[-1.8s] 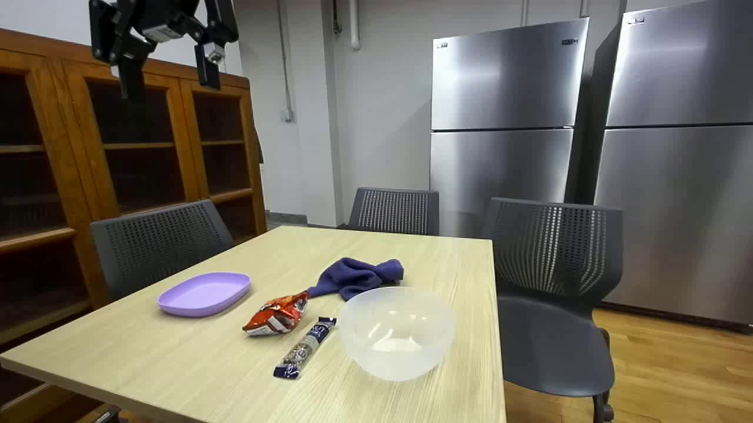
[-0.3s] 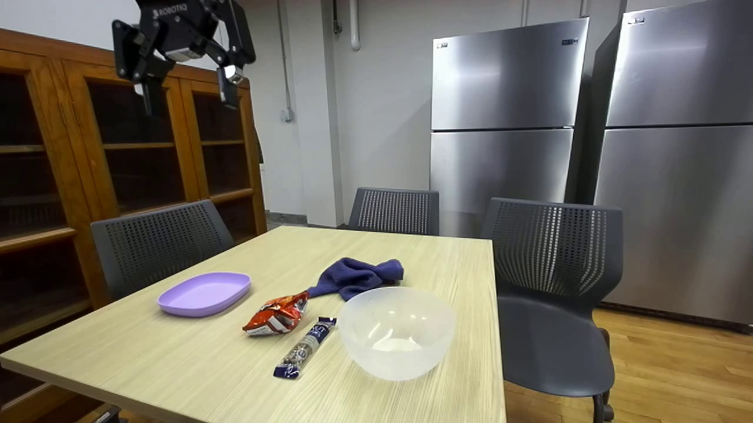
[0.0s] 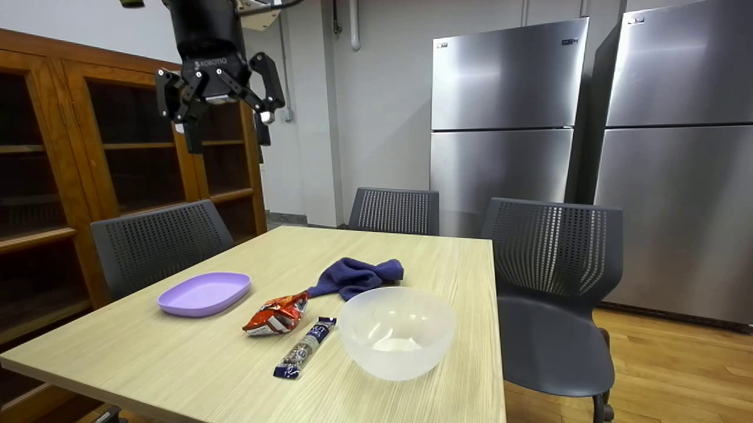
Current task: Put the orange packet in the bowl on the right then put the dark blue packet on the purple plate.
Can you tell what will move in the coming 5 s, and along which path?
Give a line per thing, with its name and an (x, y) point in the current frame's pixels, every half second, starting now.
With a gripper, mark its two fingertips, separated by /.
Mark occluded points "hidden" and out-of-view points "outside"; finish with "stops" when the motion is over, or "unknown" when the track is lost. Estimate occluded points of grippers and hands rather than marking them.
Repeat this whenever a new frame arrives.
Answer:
gripper: (265, 145)/(201, 153) (283, 186)/(224, 192) (278, 223)/(222, 224) (274, 242)/(219, 241) (272, 244)/(217, 242) (254, 266)/(214, 257) (259, 283)/(231, 271) (265, 287)/(246, 274) (280, 295)/(262, 285) (296, 303)/(279, 295) (301, 310)/(288, 301)

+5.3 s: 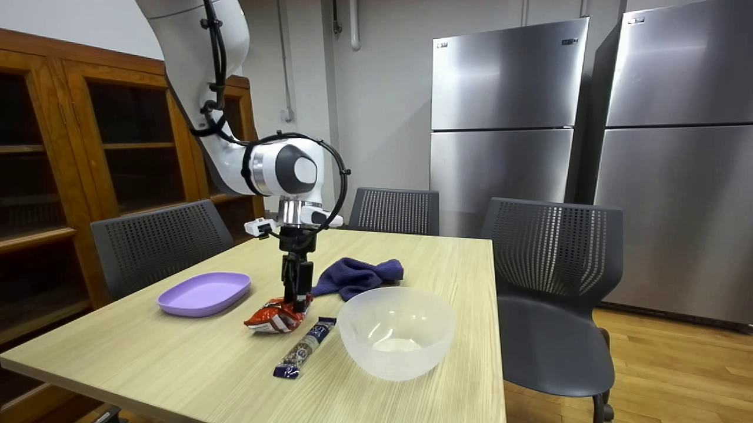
orange snack packet: (279, 315) (279, 316) (276, 310) (269, 294) (263, 275) (276, 260) (297, 250) (327, 259) (352, 271) (375, 286) (390, 302)
gripper: (300, 312)/(289, 304) (295, 313)/(292, 311) (292, 311)/(292, 311) (284, 289)/(284, 289) (278, 268)/(278, 267) (286, 250)/(286, 250) (314, 245)/(314, 245) (343, 254)/(343, 254) (367, 266)/(367, 266) (391, 282)/(391, 282) (402, 296)/(402, 295)

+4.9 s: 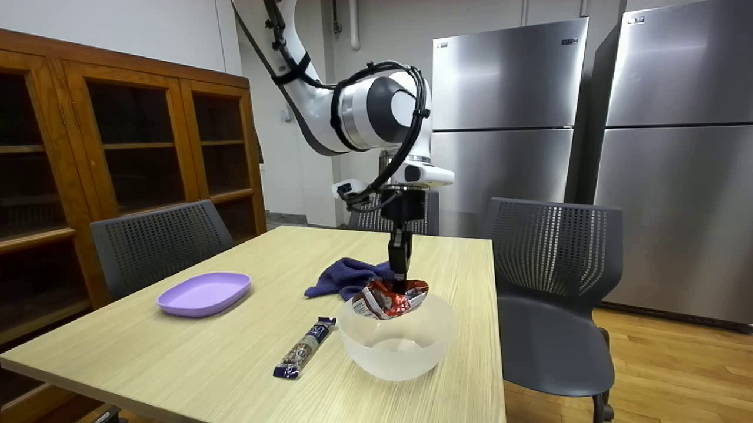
orange snack packet: (389, 298) (392, 326) (394, 343) stops
gripper: (401, 294)/(401, 294) (403, 295)/(404, 291) (393, 268)/(392, 259) (374, 255)/(367, 246) (374, 255)/(366, 247) (374, 255)/(366, 247) (377, 255)/(368, 246) (372, 262)/(362, 248) (356, 266)/(342, 252) (334, 276)/(317, 264) (327, 287)/(306, 275)

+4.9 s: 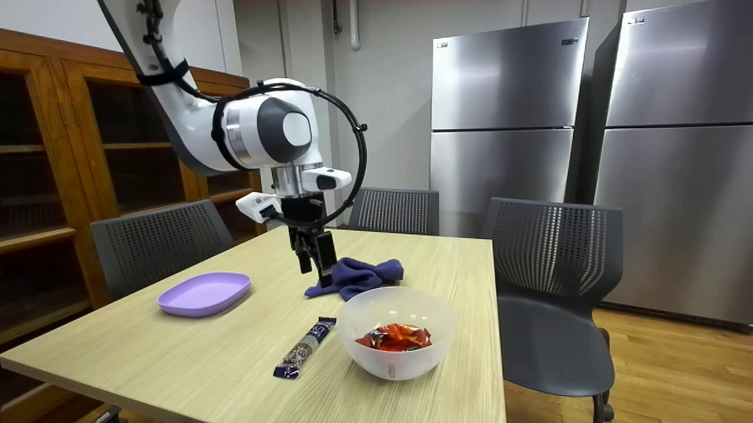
dark blue snack bar packet: (305, 348) (305, 348) (305, 348) (305, 348) (305, 348) (305, 348) (304, 346) (306, 335) (309, 312) (307, 286) (290, 273)
gripper: (328, 285)/(307, 273) (322, 301)/(300, 289) (317, 322)/(294, 309) (322, 338)/(298, 325) (324, 344)/(300, 330) (325, 350)/(301, 336) (320, 348)/(308, 341) (320, 343)/(314, 340) (327, 312)/(321, 308) (321, 289)/(316, 285) (307, 273)/(302, 269)

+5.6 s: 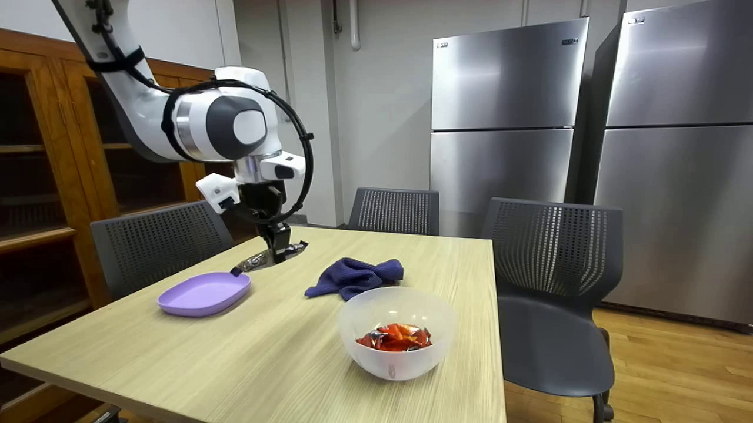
dark blue snack bar packet: (269, 257) (248, 252) (232, 243) (218, 240) (211, 243) (207, 254) (202, 265) (204, 276) (205, 282) (207, 293) (207, 294)
gripper: (281, 261)/(276, 258) (258, 256)/(254, 252) (243, 246)/(239, 242) (224, 241)/(222, 238) (220, 246)/(218, 243) (214, 259)/(213, 256) (210, 268)/(209, 265) (213, 280)/(213, 277) (214, 285)/(213, 282) (211, 283)/(209, 274) (207, 270)/(203, 259)

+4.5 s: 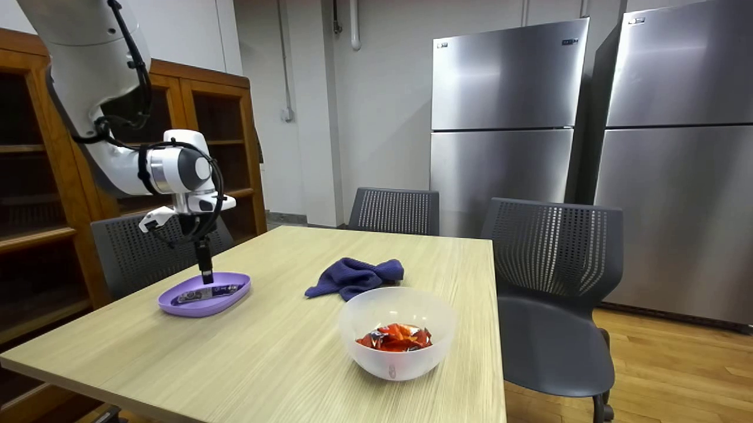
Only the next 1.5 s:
gripper: (211, 282)/(208, 273) (207, 269)/(203, 259) (218, 262)/(211, 254) (235, 258)/(223, 252)

